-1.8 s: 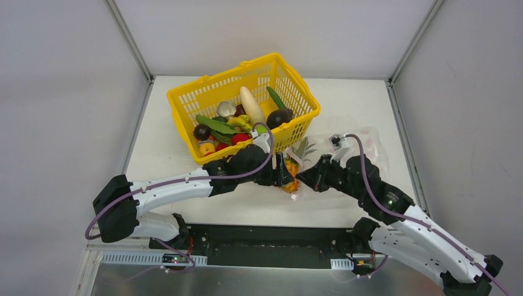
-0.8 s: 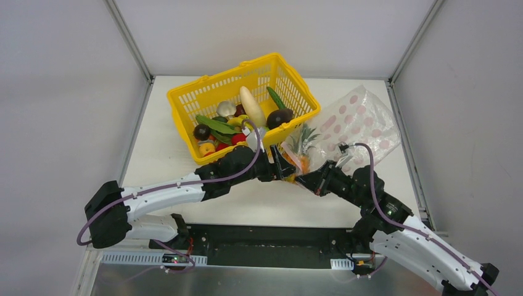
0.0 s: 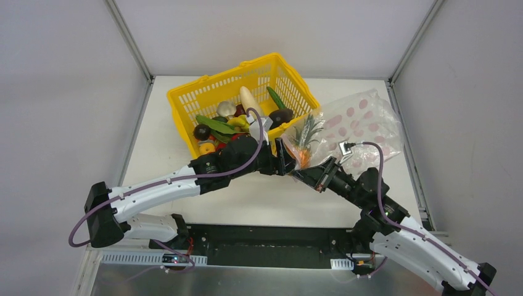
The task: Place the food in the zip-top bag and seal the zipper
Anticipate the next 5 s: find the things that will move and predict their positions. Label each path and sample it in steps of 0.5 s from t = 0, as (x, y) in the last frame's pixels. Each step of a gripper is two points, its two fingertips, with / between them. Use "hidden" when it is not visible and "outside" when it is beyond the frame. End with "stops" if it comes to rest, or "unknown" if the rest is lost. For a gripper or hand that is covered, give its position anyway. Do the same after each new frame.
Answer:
clear pink-dotted zip-top bag: (345, 137) (342, 143) (337, 164) (338, 173) (334, 186) (330, 198) (330, 200) (330, 201) (331, 200) (332, 198) (333, 195)
toy pineapple: (303, 146) (301, 146) (299, 153) (301, 157) (297, 173) (294, 185) (293, 188) (292, 190) (295, 189) stops
robot's left gripper: (282, 161)/(298, 163) (277, 157)/(296, 165) (275, 160)/(286, 168) (282, 165)/(293, 169) (282, 163)/(295, 169) (277, 167)/(289, 174) (260, 186)/(273, 194) (267, 190)/(282, 202) (272, 191)/(287, 204) (281, 197)/(285, 200) (280, 196)/(284, 200)
robot's right gripper: (292, 172)/(292, 172) (289, 171)/(289, 171) (289, 168)/(289, 168) (288, 166)/(288, 166) (290, 167)/(290, 167) (287, 173)/(287, 173) (283, 178)/(283, 178) (284, 182)/(284, 182) (283, 182)/(283, 182) stops

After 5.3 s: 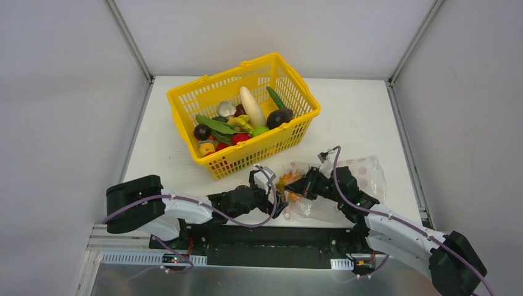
clear pink-dotted zip-top bag: (334, 191) (335, 183) (331, 172) (323, 162) (315, 162) (307, 172) (314, 182) (310, 180) (305, 179) (301, 173) (299, 163)
toy pineapple: (297, 186) (299, 180) (300, 176) (300, 173) (296, 171) (291, 175) (294, 183) (293, 182) (291, 181) (290, 178) (291, 171)
robot's left gripper: (271, 186)/(288, 201) (278, 183)/(294, 199) (292, 188)/(295, 193) (295, 185)/(297, 188) (281, 166)/(291, 186) (257, 173)/(270, 187) (261, 178)/(271, 186) (264, 176)/(271, 183) (274, 177)/(275, 178) (271, 154)/(271, 154) (284, 151)/(285, 152)
robot's right gripper: (285, 187)/(285, 187) (284, 186)/(284, 186) (283, 184)/(283, 184) (286, 174)/(286, 174) (293, 158)/(293, 158) (297, 163)/(297, 163) (296, 169)/(296, 169) (295, 170)/(295, 170) (295, 172)/(295, 172) (306, 162)/(306, 162) (323, 159)/(323, 159)

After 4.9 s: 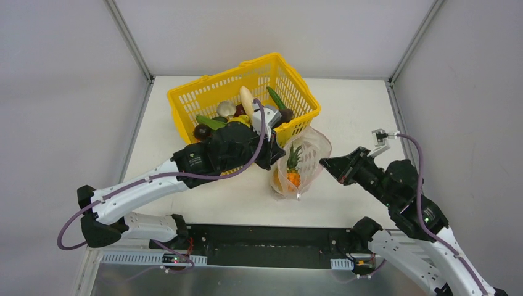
clear pink-dotted zip-top bag: (299, 163) (297, 163) (297, 162) (314, 159) (316, 169) (314, 169) (312, 169) (312, 170) (316, 170) stops
toy pineapple: (291, 170) (291, 173) (294, 173) (314, 170) (332, 174) stops
robot's left gripper: (285, 151)/(285, 151) (288, 149)/(288, 149) (289, 148)/(290, 148) (280, 123)/(296, 135) (232, 106)/(258, 113) (226, 116)/(250, 119) (240, 86)/(261, 83) (237, 99)/(257, 95) (242, 94)/(255, 91) (248, 94)/(254, 93) (240, 79)/(248, 78)
robot's right gripper: (321, 159)/(321, 159) (322, 156)/(331, 157) (316, 148)/(318, 148) (337, 136)/(337, 136) (313, 153)/(313, 153) (307, 152)/(307, 152) (303, 152)/(303, 152) (302, 152)/(302, 152) (305, 151)/(305, 151) (304, 152)/(304, 152) (304, 146)/(304, 146)

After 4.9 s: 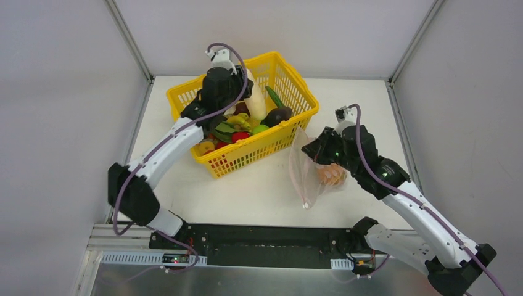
clear pink-dotted zip-top bag: (315, 167) (316, 162) (317, 160) (316, 159) (315, 159) (307, 156) (304, 154) stops
toy pineapple: (330, 173) (332, 172) (330, 171) (329, 171) (327, 172) (315, 173) (308, 173) (305, 173) stops
white radish with green leaves: (254, 100) (257, 97) (266, 107) (281, 115) (296, 123) (297, 128) (297, 136) (297, 143) (298, 148) (299, 151) (295, 154)
robot's left gripper: (242, 82)/(250, 81) (239, 82)/(248, 83) (240, 88)/(249, 90) (264, 98)/(272, 102) (278, 102)/(286, 108) (285, 108)/(292, 113) (295, 122)/(303, 128) (300, 125)/(308, 130) (289, 125)/(310, 139) (254, 113)/(280, 124) (227, 124)/(251, 128)
robot's right gripper: (304, 147)/(304, 147) (304, 137)/(304, 137) (307, 133)/(307, 133) (308, 132)/(308, 132) (308, 131)/(308, 131) (313, 130)/(313, 130) (314, 126)/(314, 126) (316, 124)/(316, 124) (317, 124)/(317, 124) (316, 133)/(316, 133) (311, 135)/(311, 135)

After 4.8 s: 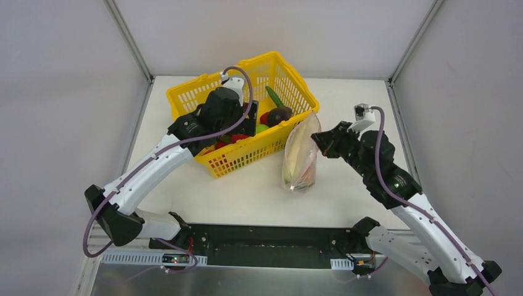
yellow banana bunch: hidden hidden hidden (241, 123) (241, 123) (241, 124) (241, 122) (239, 113) (240, 105) (244, 107) (249, 112)
green cucumber: (276, 98) (271, 105) (266, 111) stops
flat green leafy vegetable: hidden hidden (216, 126) (216, 126) (216, 126) (216, 126) (223, 128) (228, 130) (225, 132) stops
robot's left gripper: (229, 117)/(255, 123) (231, 126)/(253, 129) (229, 126)/(242, 127) (233, 128)/(235, 129) (226, 117)/(246, 120) (236, 116)/(246, 118) (237, 115)/(242, 116) (230, 105)/(236, 106) (227, 99)/(233, 99) (241, 94)/(247, 95) (230, 111)/(254, 117)
robot's right gripper: (313, 134)/(313, 134) (309, 136)/(309, 136) stops

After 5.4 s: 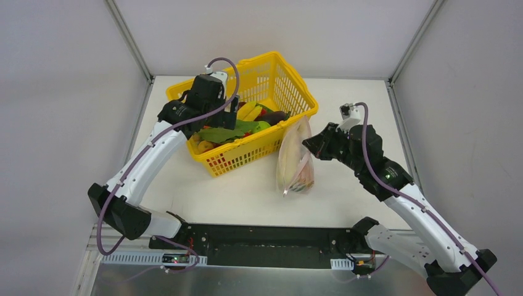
yellow banana bunch: (248, 112) (250, 113) (251, 114) (250, 117) (250, 119) (249, 120) (250, 120) stops
green apple: (261, 128) (262, 129) (264, 130) (267, 127) (269, 124) stops
flat green leafy vegetable: (225, 132) (228, 134) (231, 136) (231, 135) (232, 134) (237, 133) (238, 132) (235, 134) (233, 137) hidden hidden
robot's left gripper: (207, 115)/(233, 121) (213, 132)/(236, 137) (222, 142)/(243, 148) (243, 135)/(244, 135) (227, 122)/(248, 118) (221, 136)/(241, 125) (232, 133)/(236, 131) (225, 119)/(248, 116) (221, 138)/(243, 145) (226, 155)/(242, 161) (228, 154)/(236, 157)

